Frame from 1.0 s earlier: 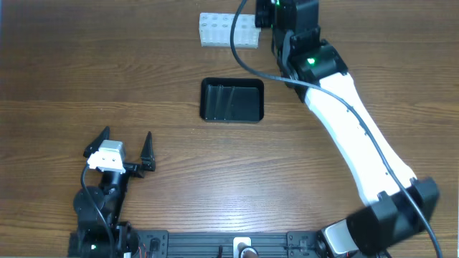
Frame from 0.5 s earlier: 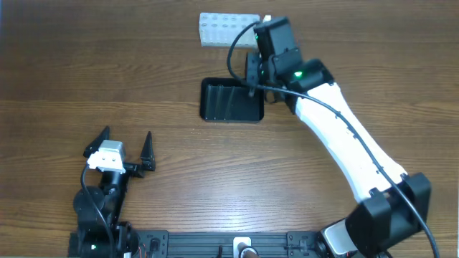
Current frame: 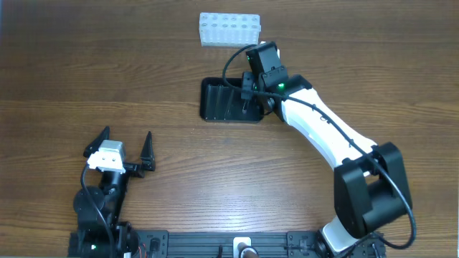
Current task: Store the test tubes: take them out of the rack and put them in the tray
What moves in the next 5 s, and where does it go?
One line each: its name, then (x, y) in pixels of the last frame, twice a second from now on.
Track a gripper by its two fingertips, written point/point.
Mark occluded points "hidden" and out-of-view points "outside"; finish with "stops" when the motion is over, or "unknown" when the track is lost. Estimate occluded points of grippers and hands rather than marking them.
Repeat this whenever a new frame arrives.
clear test tube: (246, 103) (248, 106) (248, 112) (248, 112) (239, 110) (246, 111) stops
right gripper: (245, 97)/(250, 99) (246, 99)/(251, 100) (246, 104)/(251, 105) (244, 104)/(255, 105) (245, 92)/(258, 95) (303, 98)/(343, 98) (311, 123)/(356, 121) (308, 125)/(352, 123) (311, 130)/(354, 129) (314, 129)/(357, 130) (317, 129)/(360, 131)

